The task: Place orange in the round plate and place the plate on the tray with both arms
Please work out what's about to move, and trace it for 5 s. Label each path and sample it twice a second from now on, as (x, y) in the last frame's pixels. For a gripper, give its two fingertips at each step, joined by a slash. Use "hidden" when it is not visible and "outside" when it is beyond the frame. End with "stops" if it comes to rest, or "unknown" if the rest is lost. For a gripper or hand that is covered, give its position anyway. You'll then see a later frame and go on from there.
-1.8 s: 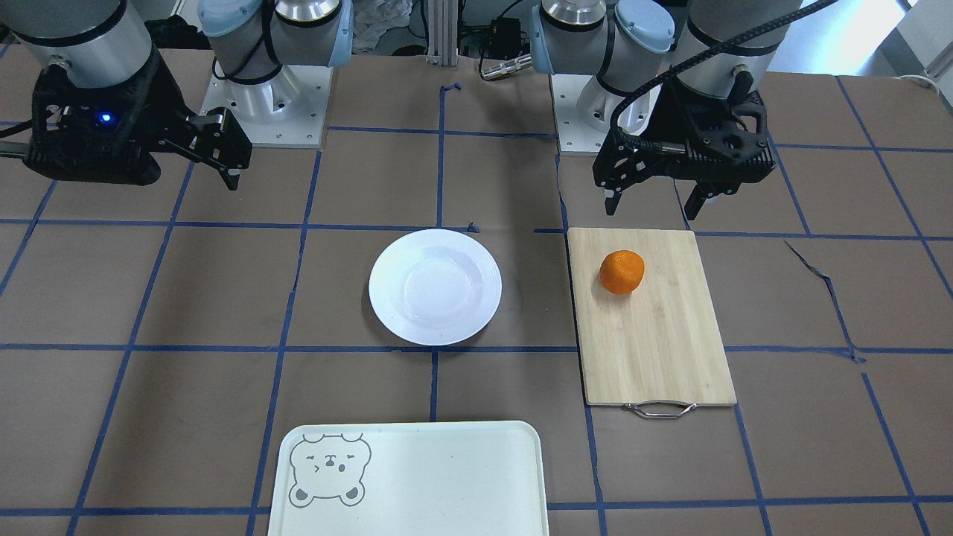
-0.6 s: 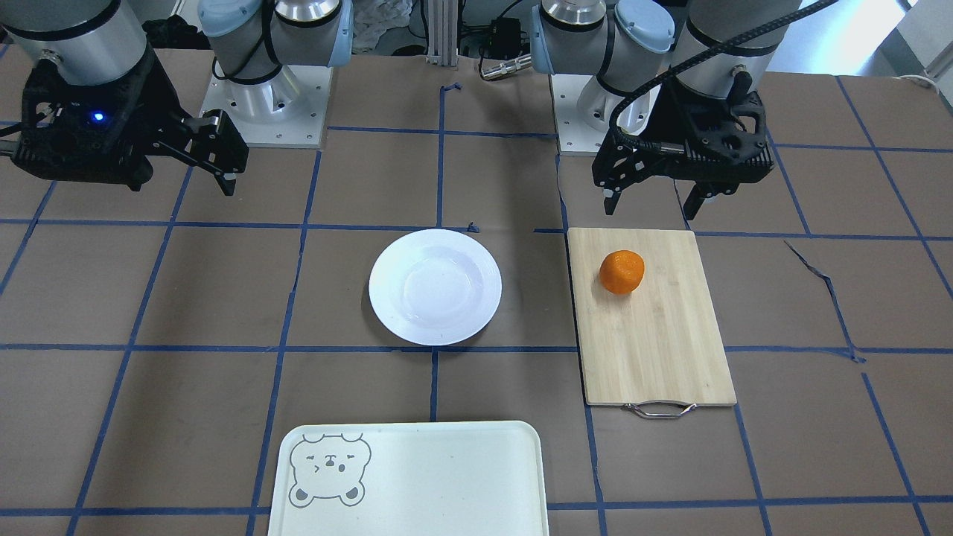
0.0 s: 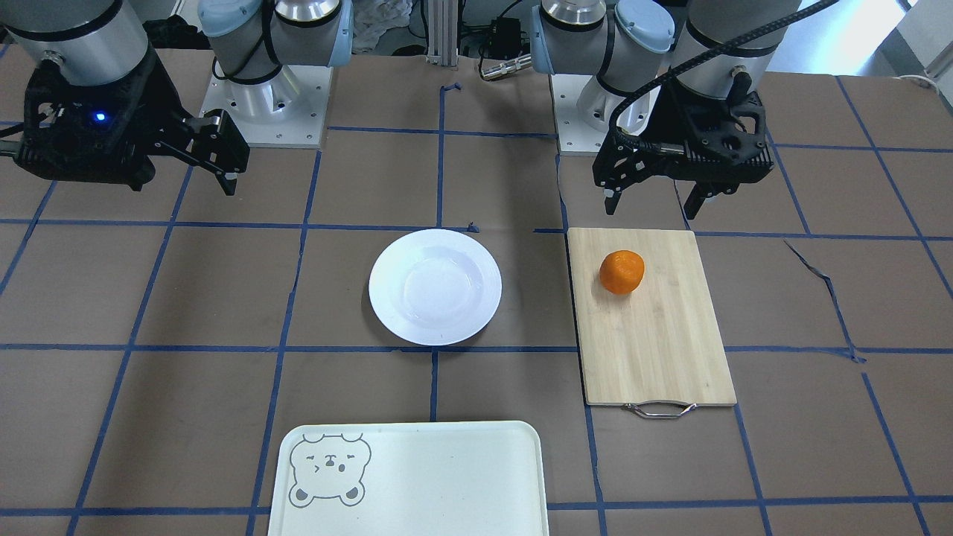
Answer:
orange: (621, 271) (621, 271) (621, 271) (621, 271) (621, 271) (621, 272) (621, 274) (594, 275) (523, 272) (453, 270) (444, 270)
robot's left gripper: (685, 211)/(613, 208) (685, 211)/(613, 208) (669, 213)/(603, 210) (645, 231)/(592, 233) (651, 248)/(601, 253) (646, 265)/(597, 270) (639, 278)/(602, 281) (621, 280)/(584, 282) (537, 267)/(499, 271) (471, 268)/(434, 272) (470, 270)/(422, 274)
robot's right gripper: (231, 189)/(147, 185) (240, 190)/(158, 188) (237, 193)/(156, 190) (238, 189)/(158, 186) (234, 183)/(152, 180) (234, 186)/(152, 183) (238, 190)/(158, 187) (237, 191)/(157, 187) (230, 197)/(151, 192) (221, 203)/(141, 198) (215, 205)/(136, 200)

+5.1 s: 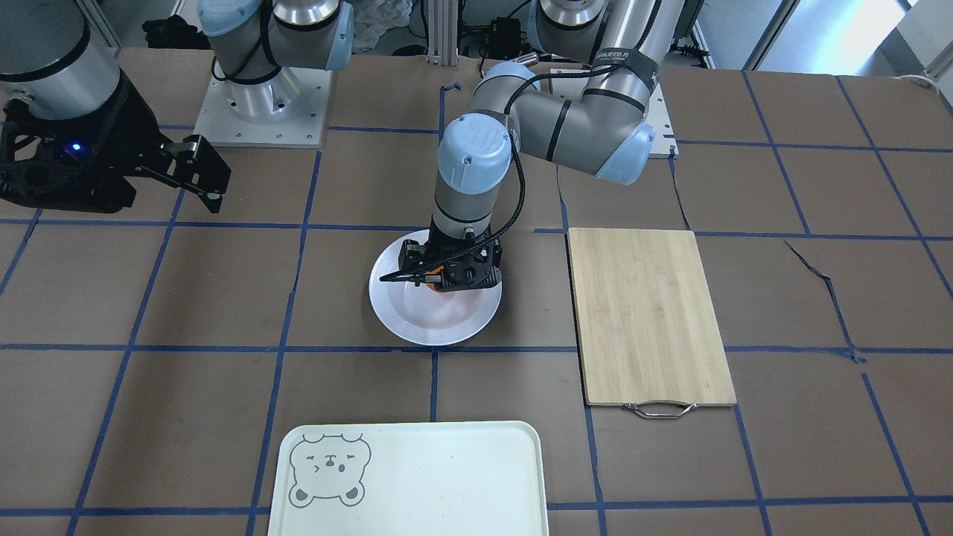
robot's left gripper: (473, 271)/(421, 276) (529, 257)/(468, 258) (563, 177)/(493, 175) (633, 164)/(560, 162) (701, 178)/(627, 177) (695, 182)/(622, 178) (678, 181)/(604, 176) stops
robot's right gripper: (215, 206)/(136, 200) (223, 206)/(146, 202) (240, 247)/(169, 243) (292, 280)/(236, 285) (344, 285)/(302, 299) (370, 305)/(334, 321) (390, 301)/(357, 319) (407, 291)/(378, 309) (407, 291)/(382, 305) (400, 297)/(394, 300) (398, 299)/(395, 301)

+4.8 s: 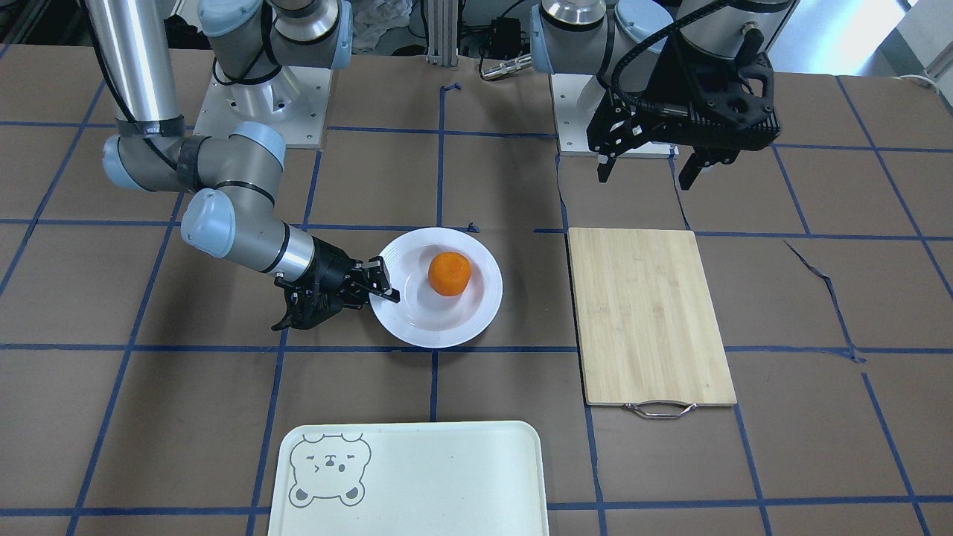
orange: (450, 272) (448, 289) (445, 339) (439, 453) (442, 501) (447, 520) (440, 533) stops
white round plate: (435, 287) (433, 305) (429, 353) (420, 457) (419, 496) (421, 505) (419, 512) stops
robot's right gripper: (398, 297)/(395, 299) (394, 313)/(391, 315) (377, 383)/(373, 384) (370, 487)/(366, 488) (368, 517)/(365, 517) (370, 525)/(363, 525) outside (280, 472)/(213, 471) (231, 317)/(152, 311) (218, 246)/(138, 236) (226, 236)/(147, 227)

